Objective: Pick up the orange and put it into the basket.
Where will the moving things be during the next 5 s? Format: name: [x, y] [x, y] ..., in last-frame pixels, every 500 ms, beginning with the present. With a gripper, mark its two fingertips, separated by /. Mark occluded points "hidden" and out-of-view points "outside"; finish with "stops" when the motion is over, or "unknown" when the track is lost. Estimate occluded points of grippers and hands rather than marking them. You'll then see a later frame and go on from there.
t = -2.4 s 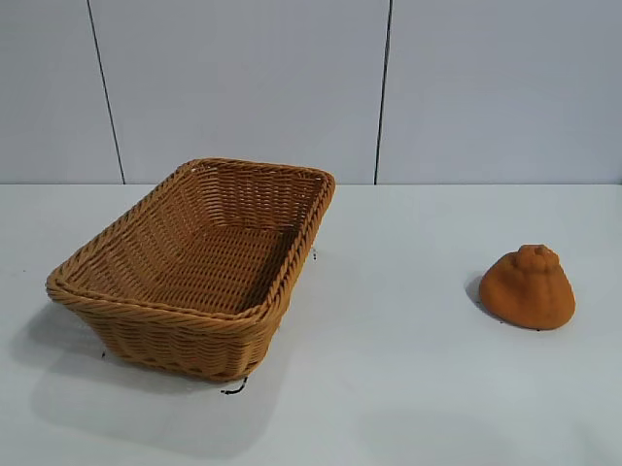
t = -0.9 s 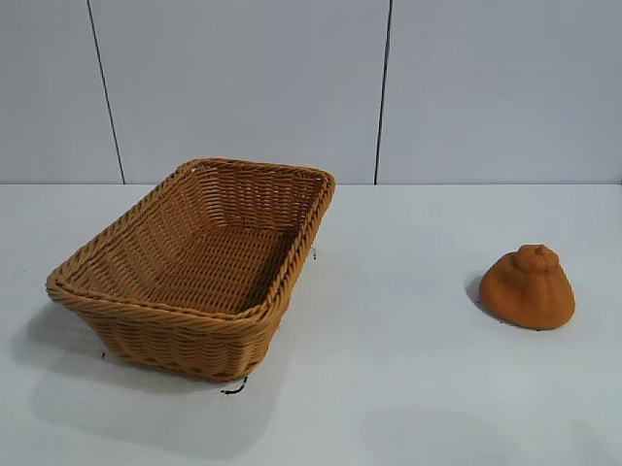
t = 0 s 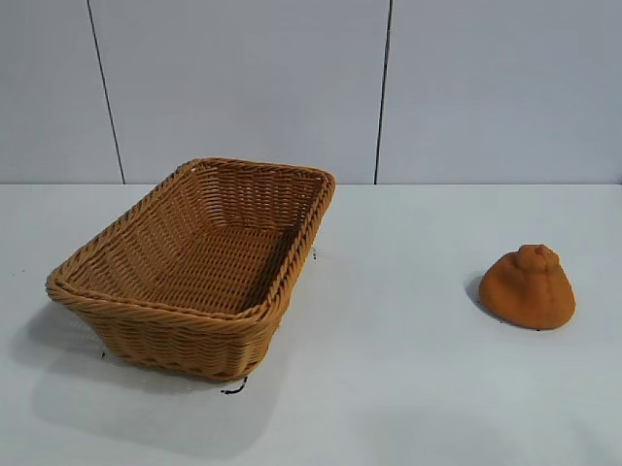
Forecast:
wicker basket: [194, 268] [194, 268] [194, 268] [194, 268] [197, 268] [212, 266] [227, 265] [243, 257] [243, 203] [248, 238] [259, 275]
left gripper: outside [0, 252]/[99, 175] [24, 288]/[118, 204] [66, 350]/[152, 255] [105, 399]/[180, 299] [129, 375]/[174, 306] [153, 351]/[168, 314] [151, 317]/[158, 294] [103, 237]/[121, 227] [97, 222]/[118, 234] [112, 255]/[135, 268]

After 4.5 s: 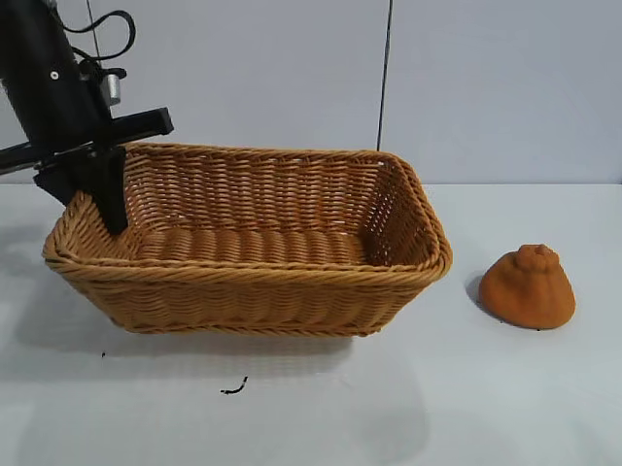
wicker basket: [248, 240] [259, 275] [261, 281] stops
left gripper: [97, 221]/[118, 234] [111, 256]/[136, 268] [97, 269]/[167, 262] [68, 229]/[161, 214] [14, 156]/[112, 159] outside outside outside outside outside outside

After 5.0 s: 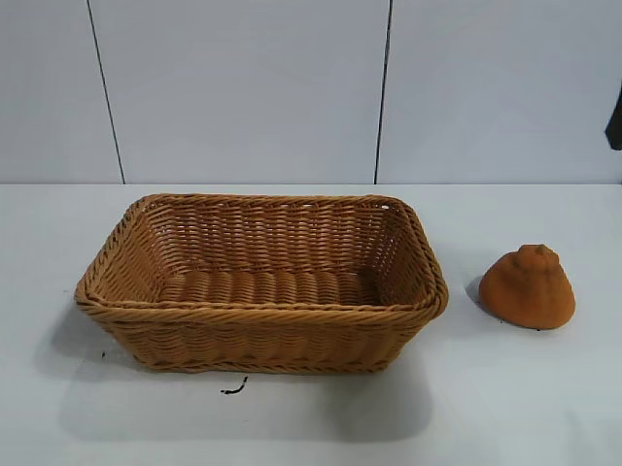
orange with knobby top: [527, 288] [527, 288] [527, 288] [527, 286] [538, 226] [485, 144] [335, 141] [267, 229] [260, 283] [265, 288] [265, 288]
right gripper: [614, 149]/[620, 155] [544, 209]/[602, 215] [496, 262]/[583, 266] [520, 295]/[565, 289] [541, 242]/[571, 229] [489, 160]/[517, 142] [341, 162]/[367, 138] [274, 248]/[297, 226] [240, 280]/[304, 257] [273, 203]/[366, 183] outside

